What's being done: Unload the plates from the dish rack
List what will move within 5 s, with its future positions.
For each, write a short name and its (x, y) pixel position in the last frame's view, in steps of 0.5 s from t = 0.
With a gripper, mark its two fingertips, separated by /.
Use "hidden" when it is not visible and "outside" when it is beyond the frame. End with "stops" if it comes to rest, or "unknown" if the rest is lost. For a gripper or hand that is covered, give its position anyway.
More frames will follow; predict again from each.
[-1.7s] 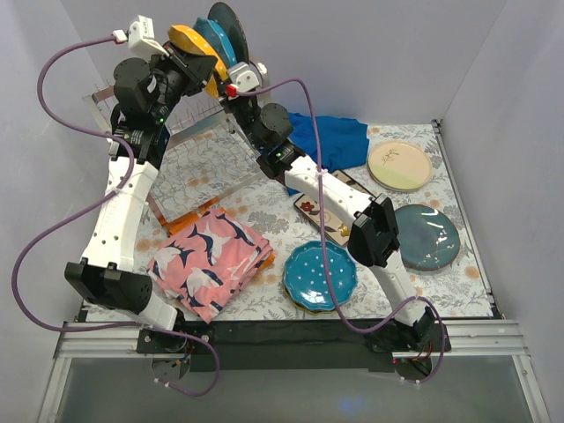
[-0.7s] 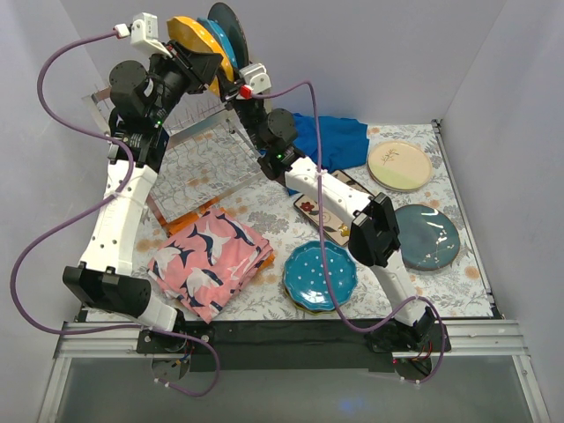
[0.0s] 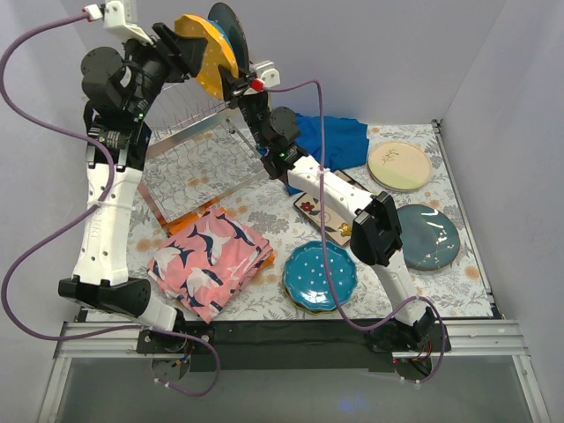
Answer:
yellow polka-dot plate: (207, 56) (212, 51) (217, 46) (208, 56) (209, 63) (230, 71) (258, 84) (313, 141) (321, 211) (323, 272) (323, 273)
robot's left gripper: (186, 40)/(204, 38) (152, 74)/(165, 66) (159, 82)/(170, 74) (158, 83)/(169, 75) (147, 80)/(162, 72) (153, 87)/(166, 79) (156, 95)/(170, 89) (194, 108)/(208, 107) (238, 137)/(253, 141) (224, 156)/(242, 165) (219, 154)/(238, 162)
robot's right gripper: (220, 66)/(227, 63) (225, 59)/(233, 58) (233, 54)/(239, 54) (227, 58)/(232, 58) (229, 62)/(233, 63) (242, 65)/(245, 67) (274, 69)/(276, 72) (334, 136)/(335, 139) (331, 234)/(334, 235) (334, 260)/(337, 261) (334, 261)/(339, 262)

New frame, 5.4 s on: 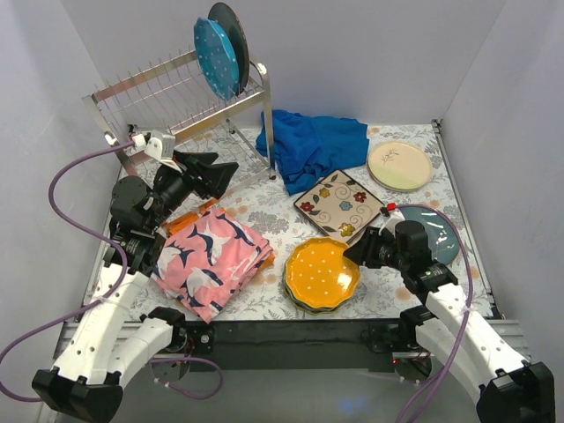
robot's left gripper: (217, 153)/(236, 162) (214, 152)/(234, 160) (212, 152)/(233, 159) (196, 150)/(219, 156) (193, 151)/(217, 155) (195, 150)/(218, 156) (193, 150)/(216, 155) (192, 150)/(216, 155) (190, 150)/(214, 155) (187, 150)/(211, 156) (185, 150)/(209, 155)
robot's right gripper: (344, 252)/(352, 253) (349, 251)/(350, 251) (349, 251)/(350, 251) (339, 191)/(353, 191) (266, 118)/(285, 107) (232, 76)/(249, 64) (216, 72)/(234, 62) (217, 73)/(238, 63) (214, 76)/(234, 66) (216, 70)/(233, 61) (220, 65)/(232, 59)

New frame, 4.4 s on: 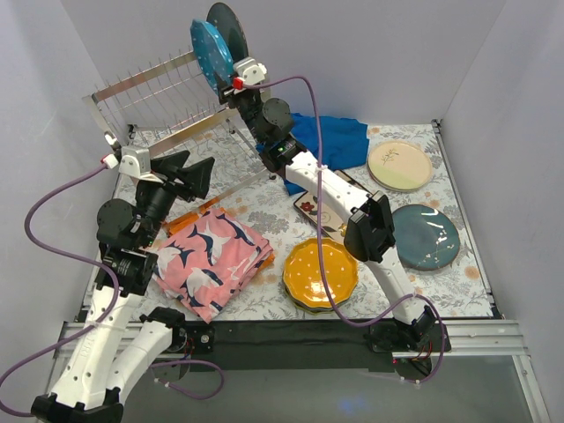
robot's left gripper: (187, 150)/(211, 156) (185, 150)/(210, 155) (183, 150)/(207, 154) (179, 149)/(204, 153) (178, 140)/(201, 140) (194, 71)/(210, 65) (199, 59)/(210, 52) (214, 49)/(222, 45) stops

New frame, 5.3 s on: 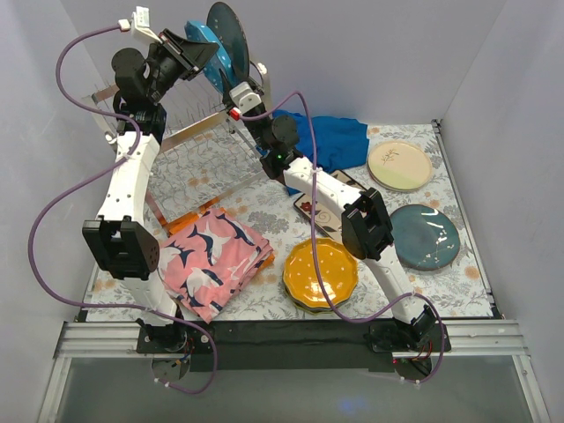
robot's left gripper: (216, 46)/(218, 44) (217, 47)/(219, 46) (219, 51)/(221, 51) (222, 39)/(224, 40) (203, 37)/(217, 37) (208, 46)/(221, 45) (220, 59)/(231, 58) (229, 53)/(237, 51) (231, 48)/(234, 47) stops
robot's right gripper: (219, 70)/(227, 64) (213, 72)/(227, 62) (208, 67)/(222, 55) (202, 77)/(214, 66) (209, 87)/(220, 75) (252, 102)/(266, 89) (276, 138)/(290, 128) (274, 141)/(287, 131) (268, 131)/(281, 120) (234, 89)/(246, 79) (220, 80)/(232, 71)

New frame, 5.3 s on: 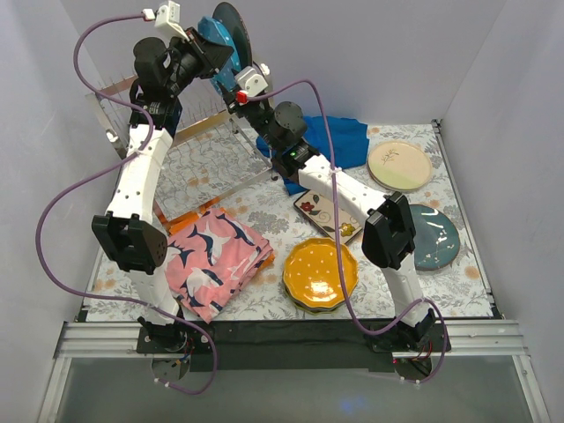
blue polka-dot plate: (220, 58) (220, 56) (220, 55) (224, 50) (223, 47) (219, 47) (213, 51) (209, 53) stops
robot's right gripper: (219, 80)/(232, 70) (227, 78)/(242, 67) (228, 74)/(245, 61) (224, 69)/(241, 57) (221, 68)/(239, 57) (224, 62)/(233, 57) (224, 63)/(232, 58) (223, 60)/(230, 55) (222, 54)/(230, 50) (219, 56)/(226, 53) (220, 60)/(227, 58)

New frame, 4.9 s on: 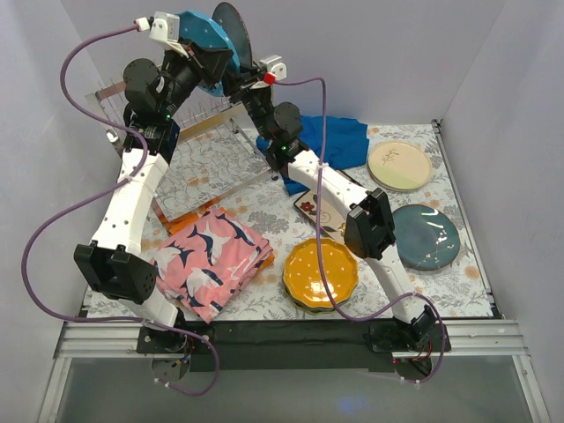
blue polka-dot plate: (207, 53) (210, 49) (212, 48) (213, 48) (214, 47) (214, 46) (216, 45) (216, 45) (212, 48) (210, 50) (208, 50)
robot's left gripper: (227, 49)/(230, 50) (217, 41)/(223, 42) (195, 50)/(204, 50) (151, 71)/(158, 67) (167, 72)/(173, 69) (169, 61)/(176, 60) (165, 54)/(174, 54) stops
robot's right gripper: (220, 60)/(227, 57) (224, 58)/(231, 57) (227, 57)/(233, 56) (229, 56)/(235, 56) (229, 56)/(235, 56) (228, 56)/(234, 56) (229, 57)/(234, 56) (231, 56)/(236, 55) (229, 51)/(234, 50) stops

